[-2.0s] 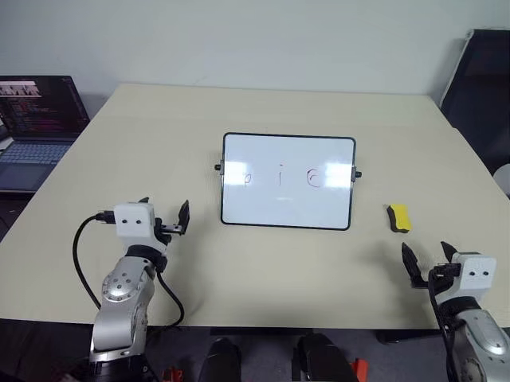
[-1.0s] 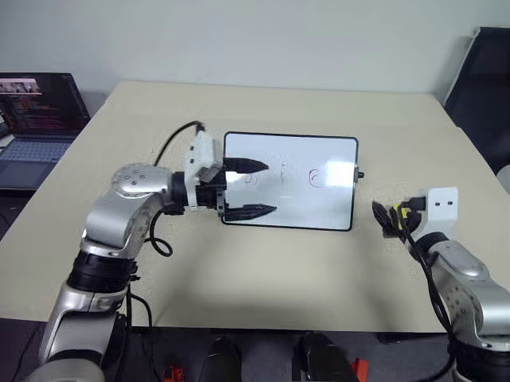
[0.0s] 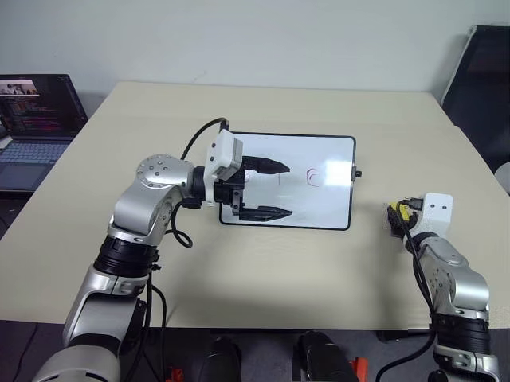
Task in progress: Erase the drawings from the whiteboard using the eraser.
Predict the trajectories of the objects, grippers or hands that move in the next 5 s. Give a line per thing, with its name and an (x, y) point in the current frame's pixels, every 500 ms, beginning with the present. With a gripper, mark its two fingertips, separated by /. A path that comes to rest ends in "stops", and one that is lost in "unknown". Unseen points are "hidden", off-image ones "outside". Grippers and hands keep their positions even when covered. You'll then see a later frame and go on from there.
yellow and black eraser: (399, 216) (393, 207) (341, 174) (317, 174) (311, 188) (308, 196) (314, 196) (325, 198) (318, 191) (310, 183) (312, 171)
left gripper: (290, 170)/(292, 213) (256, 184)/(267, 219) (247, 178)/(263, 208) (252, 175)/(267, 205) (248, 182)/(262, 212) (244, 191)/(256, 221) (244, 193)/(256, 224) (242, 197)/(253, 227) (242, 197)/(253, 227) (241, 197)/(253, 228) (226, 186)/(242, 213)
right gripper: (388, 207)/(405, 205) (379, 200)/(398, 197) (327, 171)/(345, 164) (305, 174)/(320, 166) (301, 190)/(314, 180) (298, 199)/(311, 189) (304, 199)/(317, 189) (316, 201)/(328, 190) (308, 193)/(321, 183) (300, 185)/(313, 175) (296, 171)/(312, 162)

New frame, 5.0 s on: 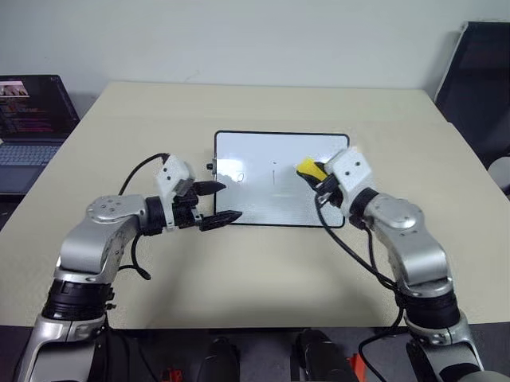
yellow and black eraser: (312, 171) (305, 208) (277, 164) (282, 176) (285, 155) (289, 186) (297, 213) (288, 211) (278, 201) (254, 159) (246, 166)
left gripper: (226, 186)/(242, 213) (210, 186)/(231, 210) (210, 185)/(230, 210) (215, 188)/(234, 215) (215, 192)/(236, 218) (205, 192)/(225, 217) (191, 192)/(211, 216) (191, 194)/(213, 219) (186, 186)/(209, 211) (187, 191)/(210, 216) (187, 200)/(208, 224)
right gripper: (296, 171)/(312, 162) (284, 208)/(303, 197) (264, 166)/(277, 154) (273, 180)/(284, 168) (276, 161)/(287, 147) (277, 190)/(290, 178) (280, 216)/(296, 204) (271, 214)/(287, 201) (260, 204)/(277, 191) (246, 165)/(257, 151) (239, 173)/(244, 157)

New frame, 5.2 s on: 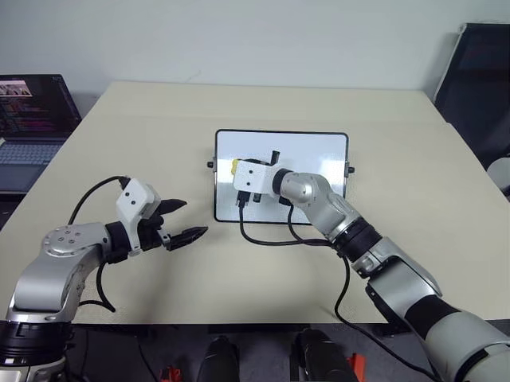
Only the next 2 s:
yellow and black eraser: (242, 169) (258, 180) (352, 199) (380, 212) (389, 218)
left gripper: (187, 203)/(208, 227) (192, 200)/(213, 225) (270, 187)/(281, 222) (292, 186)/(301, 223) (296, 188)/(304, 224)
right gripper: (237, 176)/(238, 160) (247, 185)/(257, 172) (337, 196)/(356, 191) (366, 202)/(389, 199) (375, 202)/(403, 200)

